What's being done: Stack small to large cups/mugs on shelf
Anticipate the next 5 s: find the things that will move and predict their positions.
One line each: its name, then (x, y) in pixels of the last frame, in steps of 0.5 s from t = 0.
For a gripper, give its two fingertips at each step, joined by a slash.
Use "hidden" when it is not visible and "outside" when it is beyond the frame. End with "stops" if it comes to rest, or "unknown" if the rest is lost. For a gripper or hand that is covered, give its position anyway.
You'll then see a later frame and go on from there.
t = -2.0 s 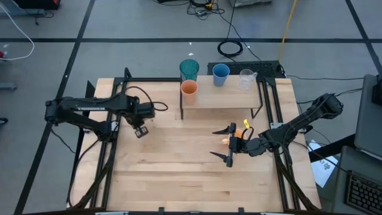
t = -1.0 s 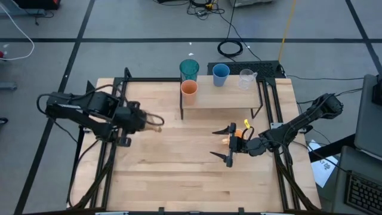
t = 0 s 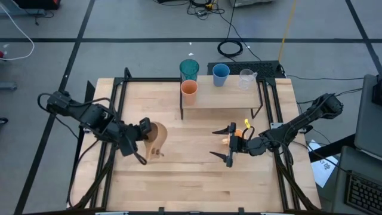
wooden cup with handle: (155, 139) (156, 135) (158, 131) (159, 127) (160, 128) (161, 130) (163, 131) (164, 132) (165, 132) (166, 133) (169, 134)
robot's left gripper: (147, 138)/(147, 138) (148, 139)/(147, 139) (153, 138)/(152, 139) (154, 134)/(153, 135) (154, 134)/(154, 135) (155, 127)/(156, 128) (159, 141)/(159, 141) (160, 141)/(160, 141) (161, 141)/(161, 142) (161, 139)/(161, 143) (164, 134)/(164, 143)
robot's right gripper: (209, 151)/(212, 133) (209, 151)/(212, 133) (209, 149)/(212, 131) (209, 145)/(213, 127) (209, 141)/(215, 123) (202, 136)/(210, 118) (176, 139)/(182, 123) (172, 139)/(175, 128) (173, 136)/(174, 132) stops

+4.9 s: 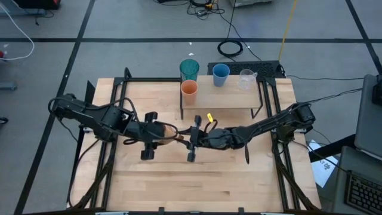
wooden cup with handle: (167, 134) (177, 137) (200, 131) (220, 115) (234, 107) (240, 99) (242, 98) (244, 97) stops
robot's left gripper: (165, 135)/(164, 144) (161, 123)/(161, 133) (159, 124)/(160, 133) (160, 124)/(161, 134) stops
robot's right gripper: (174, 136)/(175, 132) (184, 139)/(185, 135) (209, 135)/(210, 131) (236, 119)/(238, 116) (241, 119)/(244, 116) (248, 107)/(251, 105) (250, 104)/(253, 102) stops

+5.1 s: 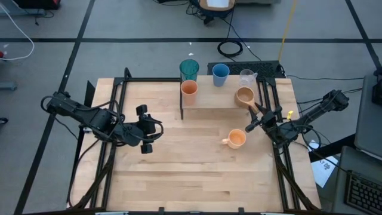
robot's right gripper: (249, 106)/(254, 103) (252, 104)/(257, 101) (245, 123)/(248, 119) (236, 132)/(237, 131) (223, 136)/(223, 136) (246, 121)/(246, 121) (250, 114)/(250, 114) (252, 110)/(252, 110) (236, 115)/(236, 115) (235, 108)/(235, 108) (237, 105)/(237, 105)

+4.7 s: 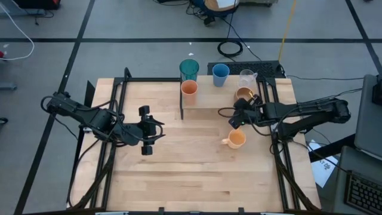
robot's right gripper: (236, 107)/(236, 107) (237, 104)/(237, 104) (232, 112)/(232, 112) (238, 130)/(238, 129) (240, 138)/(240, 132) (239, 146)/(239, 136) (237, 150)/(237, 140) (237, 150)/(237, 141) (235, 146)/(236, 140) (235, 144)/(235, 144) (229, 144)/(229, 144)

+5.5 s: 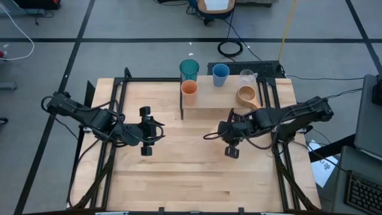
peach mug with handle: (224, 130) (214, 116) (205, 106) (197, 104) (197, 108) (199, 111) (200, 114) (200, 112) (208, 97) (213, 85) (218, 86)
robot's right gripper: (223, 140)/(223, 140) (220, 128)/(220, 128) (209, 112)/(209, 112) (199, 109)/(199, 108) (206, 117)/(206, 117) (208, 122)/(208, 122) (208, 124)/(208, 124) (208, 123)/(208, 123) (211, 106)/(211, 106) (214, 92)/(214, 92) (217, 93)/(218, 93)

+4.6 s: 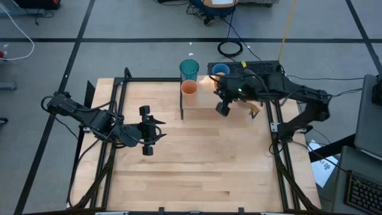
peach mug with handle: (213, 84) (219, 87) (219, 92) (218, 93) stops
robot's left gripper: (166, 123)/(167, 134) (166, 123)/(167, 134) (166, 123)/(167, 134) (166, 123)/(167, 134) (167, 123)/(167, 134) (167, 123)/(167, 134) (167, 123)/(167, 134) (167, 123)/(167, 134) (167, 121)/(168, 131) (167, 121)/(168, 131) (175, 123)/(176, 133)
robot's right gripper: (214, 91)/(214, 91) (220, 93)/(220, 93) (219, 97)/(219, 97) (218, 98)/(218, 97) (217, 99)/(217, 99) (216, 100)/(216, 99) (216, 100)/(216, 98) (214, 99)/(215, 97) (216, 105)/(216, 104) (215, 129)/(215, 129) (222, 137)/(222, 137)

